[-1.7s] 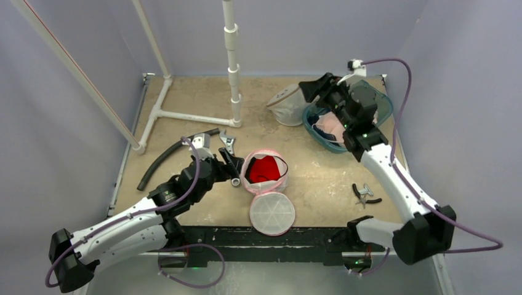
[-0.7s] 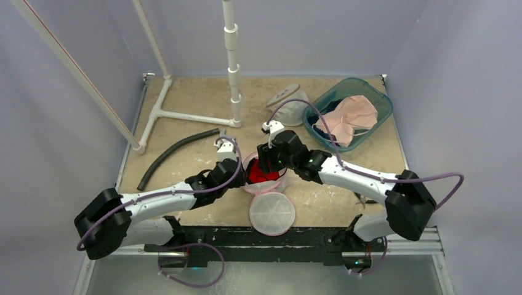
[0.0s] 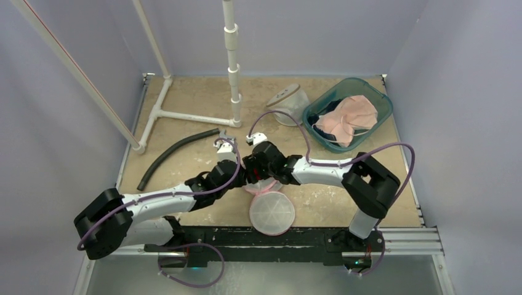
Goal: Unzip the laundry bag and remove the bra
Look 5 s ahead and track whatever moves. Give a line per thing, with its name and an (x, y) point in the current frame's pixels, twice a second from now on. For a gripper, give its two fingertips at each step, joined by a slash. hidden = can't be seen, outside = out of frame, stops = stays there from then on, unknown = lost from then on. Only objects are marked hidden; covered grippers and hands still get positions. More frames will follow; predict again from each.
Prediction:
white mesh laundry bag with pink trim: (268, 196) (268, 196) (267, 193) (269, 191) (271, 189) (275, 183) (275, 177) (277, 184) (279, 195) (279, 199) (278, 200)
red bra with black straps: (262, 171) (264, 172) (264, 171) (268, 172) (270, 172) (268, 168) (271, 164) (273, 162) stops
robot's left gripper: (246, 171)/(247, 171) (245, 173)/(245, 173) (242, 172)/(243, 172) (243, 169)/(244, 169) (246, 168)/(247, 168) (249, 167)/(250, 167) (251, 163)/(251, 163) (237, 161)/(249, 161) (241, 160)/(252, 162) (268, 165)/(277, 170) (277, 167)/(278, 168)
robot's right gripper: (250, 174)/(265, 166) (258, 169)/(258, 169) (260, 160)/(260, 160) (268, 160)/(268, 160) (267, 162)/(267, 162) (268, 158)/(268, 158) (278, 153)/(278, 153) (280, 153)/(280, 153) (281, 159)/(281, 159) stops

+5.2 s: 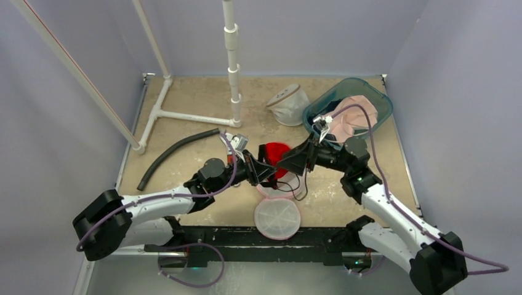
red bra with black straps: (277, 164) (274, 159) (275, 151) (278, 138) (281, 138) (285, 149) (297, 141) (307, 132) (307, 122) (317, 103) (338, 92)
robot's left gripper: (277, 167)/(277, 168) (268, 166)/(268, 167) (272, 153)/(273, 154) (272, 140)/(272, 141) (270, 135)/(270, 136) (282, 142)/(282, 143) (295, 139)/(295, 140) (297, 137)/(297, 138) (272, 118)/(282, 133) (206, 128)/(220, 132) (216, 154)/(229, 153)
robot's right gripper: (277, 163)/(281, 155) (289, 157)/(299, 146) (305, 161)/(316, 146) (300, 163)/(309, 150) (302, 179)/(304, 149) (303, 173)/(298, 139) (286, 166)/(281, 138) (276, 146)/(275, 141) (281, 135)/(281, 135) (307, 81)/(307, 81) (335, 83)/(335, 83)

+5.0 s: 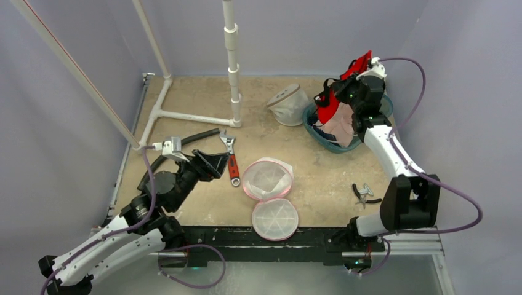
red bra with black straps: (338, 92) (337, 106) (339, 112) (347, 110) (353, 115) (354, 118) (353, 119) (343, 116) (345, 118) (348, 116) (349, 115)
robot's left gripper: (216, 153)/(229, 152) (223, 161)/(237, 159) (227, 164)/(240, 162) (230, 167)/(242, 165) (236, 173)/(250, 172) (238, 173)/(251, 172) (238, 175)/(250, 173) (237, 175)/(250, 174) (236, 175)/(249, 173) (232, 172)/(247, 171) (240, 196)/(253, 199)
robot's right gripper: (335, 83)/(335, 83) (339, 99)/(339, 99) (341, 97)/(353, 105) (357, 98)/(372, 108) (363, 109)/(380, 119) (364, 103)/(381, 112) (349, 94)/(353, 97) (328, 112)/(331, 115) (338, 84)/(349, 93) (307, 112)/(318, 114) (298, 169)/(309, 170)

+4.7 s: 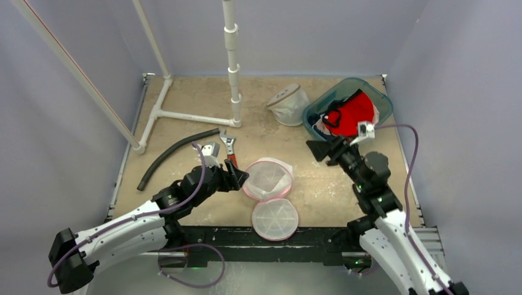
white mesh laundry bag with pink trim: (271, 200) (271, 200) (271, 200) (271, 200) (271, 200) (269, 197) (268, 194) (268, 180) (263, 166) (257, 154) (256, 152)
robot's left gripper: (234, 173)/(248, 174) (241, 200)/(254, 202) (243, 220)/(255, 223) (247, 227)/(259, 235) (269, 235)/(273, 256) (272, 225)/(275, 241) (276, 232)/(276, 233) (278, 211)/(279, 212) (271, 177)/(271, 178) (253, 150)/(253, 150) (249, 151)/(250, 151)
robot's right gripper: (308, 140)/(319, 141) (291, 172)/(304, 171) (283, 160)/(297, 157) (292, 157)/(307, 154) (297, 159)/(311, 155) (299, 160)/(313, 156) (300, 161)/(314, 157) (302, 160)/(315, 157) (305, 160)/(318, 159) (294, 162)/(307, 161) (284, 156)/(294, 156)

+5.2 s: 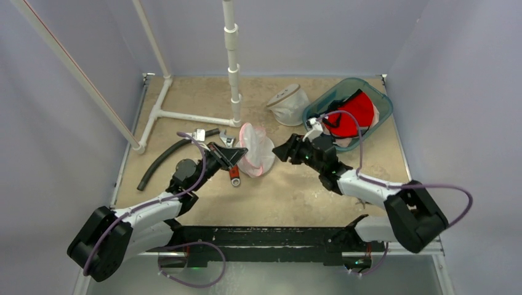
white mesh laundry bag with pink trim: (256, 151) (254, 148) (255, 149) (255, 151) (253, 151) (251, 152) (251, 153) (256, 155) (272, 162) (277, 165) (277, 166)
robot's left gripper: (246, 148)/(246, 148) (243, 144)/(243, 144) (244, 146)/(245, 146) (242, 149)/(244, 148) (228, 152)/(238, 149) (220, 154)/(233, 152) (217, 159)/(229, 156) (216, 159)/(229, 156) (219, 160)/(231, 157) stops
robot's right gripper: (273, 149)/(283, 150) (266, 152)/(273, 152) (276, 157)/(276, 157) (273, 150)/(279, 150) (261, 146)/(271, 146) (260, 142)/(271, 142) (260, 141)/(267, 141) (270, 141)/(270, 141) (289, 157)/(289, 157) (293, 156)/(307, 155) (278, 161)/(290, 165)

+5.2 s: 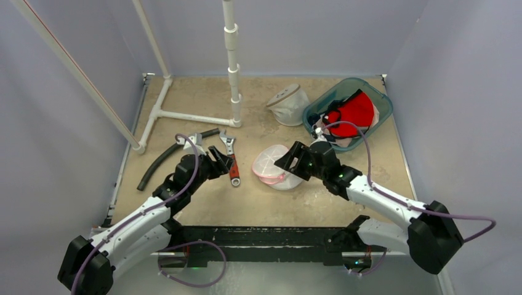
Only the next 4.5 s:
white mesh laundry bag with pink trim: (277, 167) (277, 166) (277, 164) (274, 158) (274, 158) (288, 175) (291, 175) (291, 173) (291, 172) (273, 152)
robot's left gripper: (221, 162)/(233, 158) (221, 164)/(233, 160) (221, 165)/(232, 162) (217, 164)/(228, 160) (209, 159)/(221, 155) (213, 166)/(225, 162) (216, 166)/(228, 162) (229, 169)/(239, 166) (229, 168)/(239, 166) (216, 167)/(227, 164)
robot's right gripper: (276, 162)/(289, 169) (277, 168)/(290, 176) (283, 165)/(286, 167) (275, 152)/(275, 152) (286, 162)/(286, 162) (295, 176)/(300, 176) (303, 157)/(316, 162) (287, 176)/(294, 178) (288, 182)/(297, 186) (263, 158)/(270, 162)

